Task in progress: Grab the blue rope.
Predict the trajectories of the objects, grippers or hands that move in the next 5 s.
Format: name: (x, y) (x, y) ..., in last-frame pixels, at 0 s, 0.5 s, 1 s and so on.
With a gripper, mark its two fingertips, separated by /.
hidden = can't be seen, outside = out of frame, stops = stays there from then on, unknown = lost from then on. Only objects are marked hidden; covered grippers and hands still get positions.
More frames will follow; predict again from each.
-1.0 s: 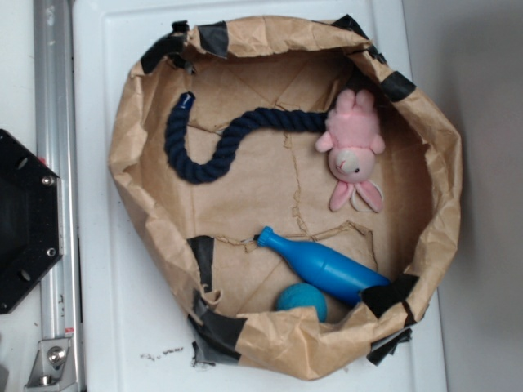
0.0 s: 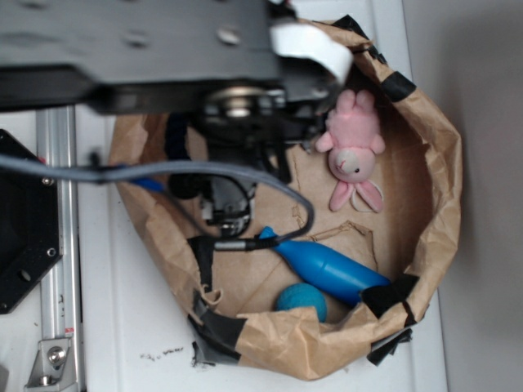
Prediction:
dark blue rope: (232, 137) (232, 137) (232, 137) (232, 137) (232, 137) (232, 137) (232, 137) (233, 138) (238, 145) (240, 144) (246, 134)
pink plush bunny: (353, 149) (353, 149) (353, 149) (353, 149) (355, 151) (355, 151) (355, 151) (356, 151) (357, 152) (357, 152) (338, 146)
black robot gripper: (204, 110)/(278, 118) (223, 127)/(283, 139) (241, 109)/(300, 117) (248, 109)/(306, 115) (252, 111)/(310, 105) (259, 125)/(293, 99) (265, 133)/(284, 97) (285, 137)/(277, 102) (286, 133)/(280, 114) (287, 130)/(281, 112) (286, 115)/(282, 96)

